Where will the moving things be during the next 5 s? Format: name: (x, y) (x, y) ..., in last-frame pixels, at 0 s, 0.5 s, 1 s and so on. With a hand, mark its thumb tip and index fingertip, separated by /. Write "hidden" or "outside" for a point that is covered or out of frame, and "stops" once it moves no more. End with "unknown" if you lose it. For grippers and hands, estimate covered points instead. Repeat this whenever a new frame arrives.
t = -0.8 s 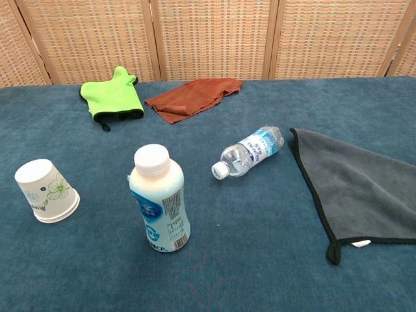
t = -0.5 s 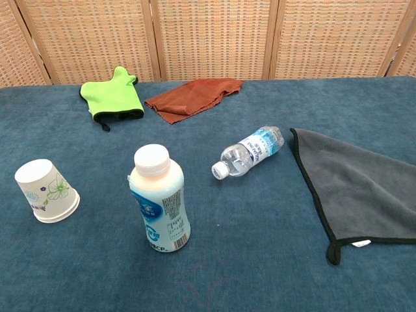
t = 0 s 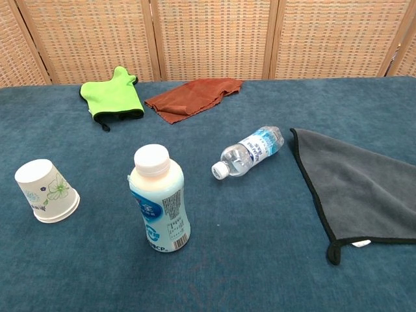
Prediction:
white paper cup with flower print: (47, 189) (47, 189) (47, 189) (47, 189) (47, 189) (47, 189) (47, 189) (47, 189) (47, 189) (46, 188) (44, 175)
left robot hand: outside outside outside outside outside (8, 176)/(39, 138) (16, 182)/(45, 147) (22, 185)/(48, 153) (25, 186)/(49, 155) (26, 185)/(47, 156) (23, 172)/(42, 144)

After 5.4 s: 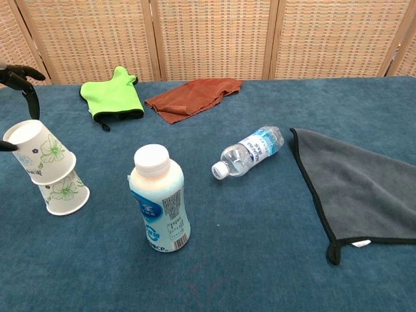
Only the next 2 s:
white paper cup with flower print: (40, 151) (16, 114) (0, 131) (0, 168) (0, 183)
left robot hand: (16, 148)/(36, 120) (0, 111)/(16, 82) outside outside outside

